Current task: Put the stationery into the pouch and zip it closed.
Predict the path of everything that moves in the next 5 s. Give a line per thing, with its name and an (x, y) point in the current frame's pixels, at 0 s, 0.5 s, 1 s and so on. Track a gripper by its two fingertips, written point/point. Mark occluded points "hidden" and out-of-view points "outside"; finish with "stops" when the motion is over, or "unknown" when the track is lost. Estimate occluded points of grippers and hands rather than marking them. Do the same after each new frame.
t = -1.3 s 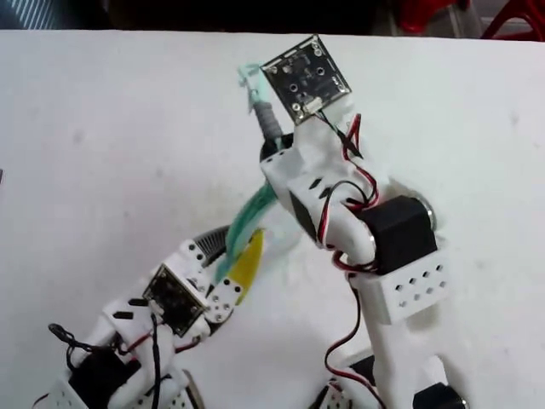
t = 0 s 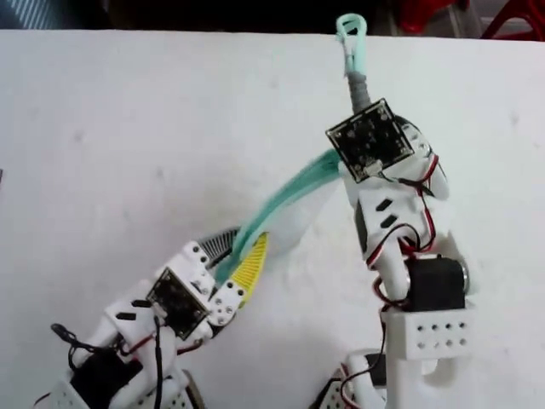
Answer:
clear pouch with teal trim: (290, 210) (287, 211) (284, 211) (281, 211) (278, 206) (276, 201) (241, 180) (238, 164) (257, 167) (279, 173) (301, 180)
left gripper: (248, 227)/(266, 232) (245, 226)/(263, 230) (242, 224)/(259, 228) (239, 223)/(256, 227) (244, 223)/(266, 235) (248, 223)/(276, 244) (209, 232)/(251, 260) (192, 205)/(237, 226) (188, 193)/(233, 211) (184, 186)/(230, 202) (180, 180)/(227, 194)
right gripper: (359, 117)/(371, 113) (338, 138)/(359, 133) (318, 159)/(347, 153) (298, 180)/(335, 173) (297, 166)/(322, 162) (296, 153)/(308, 151) (259, 132)/(268, 130) (264, 114)/(273, 113) (292, 116)/(301, 116) (322, 123)/(330, 123) (352, 130)/(360, 130)

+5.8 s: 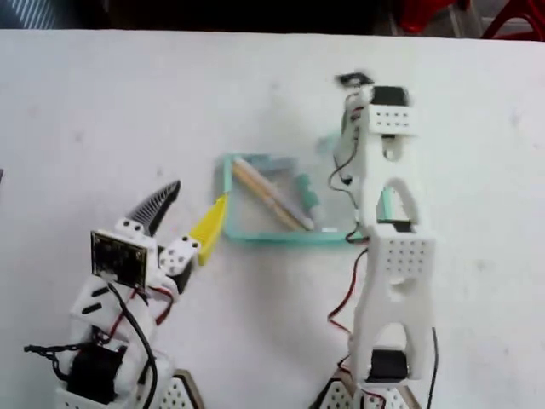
left gripper: (180, 180)/(227, 194) (169, 175)/(198, 184) (132, 182)/(145, 187) (80, 199)/(90, 203) (47, 209)/(54, 212) (91, 192)/(96, 194) (121, 215)/(126, 216) (147, 248)/(152, 249) (168, 274)/(173, 275) stops
right gripper: (344, 180)/(352, 180) (366, 162)/(384, 163) outside outside outside (399, 248)/(411, 245) (379, 260)/(390, 257) (354, 275)/(362, 273) (335, 286)/(341, 284) (338, 284)/(345, 282) (338, 284)/(345, 282)

